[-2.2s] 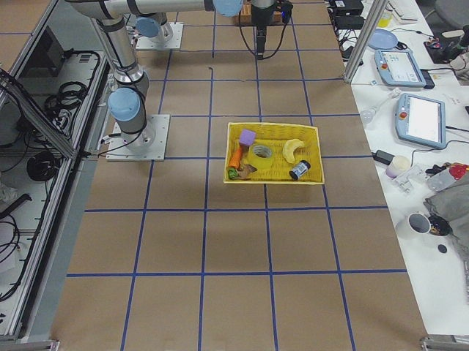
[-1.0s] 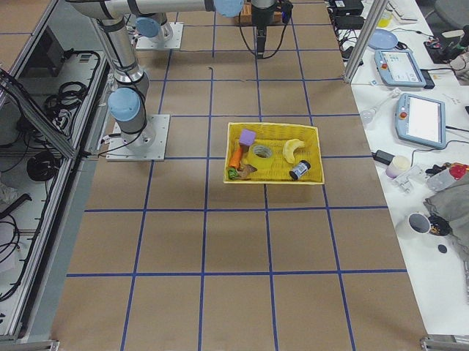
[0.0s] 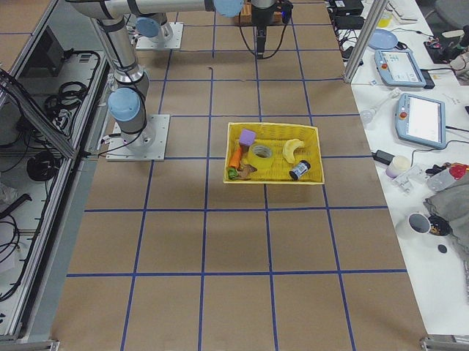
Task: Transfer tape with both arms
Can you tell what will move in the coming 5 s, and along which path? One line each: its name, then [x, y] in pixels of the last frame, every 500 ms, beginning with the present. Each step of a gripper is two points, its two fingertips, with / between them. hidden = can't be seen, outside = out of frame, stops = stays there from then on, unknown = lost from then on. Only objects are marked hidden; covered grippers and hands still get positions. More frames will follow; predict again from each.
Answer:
yellow tape roll: [261, 156] [261, 156] [261, 156] [261, 156] [261, 156] [261, 156] [261, 156] [266, 152] [271, 147] [277, 142] [270, 124]
right gripper: [260, 59]/[260, 54] [260, 59]/[260, 55] [260, 60]/[260, 55] [265, 73]/[264, 67] [271, 90]/[268, 82] [273, 118]/[269, 109] [271, 156]/[267, 147] [275, 159]/[271, 152] [279, 155]/[276, 149] [283, 151]/[281, 147] [275, 133]/[274, 129]

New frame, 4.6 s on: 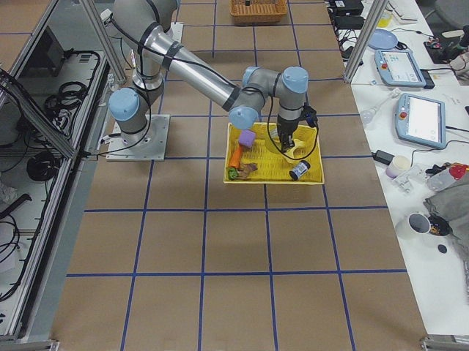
yellow tape roll: [278, 140] [267, 118] [255, 96] [243, 74] stops
right gripper: [284, 150]/[283, 146] [272, 127]/[271, 124] [260, 104]/[259, 101] [247, 82]/[247, 78] [244, 81]/[243, 77] [254, 74]/[253, 69] [267, 64]/[266, 59] [265, 63]/[265, 58] [261, 63]/[261, 59] stops

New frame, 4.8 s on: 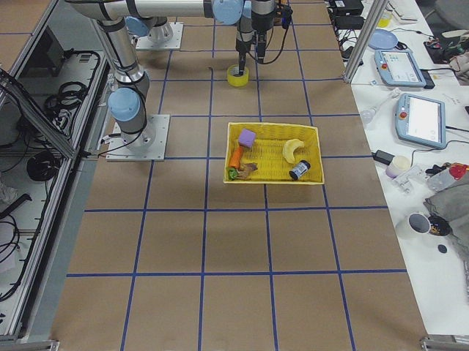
yellow tape roll: [237, 75] [244, 71] hidden hidden hidden hidden hidden hidden [251, 8] stops

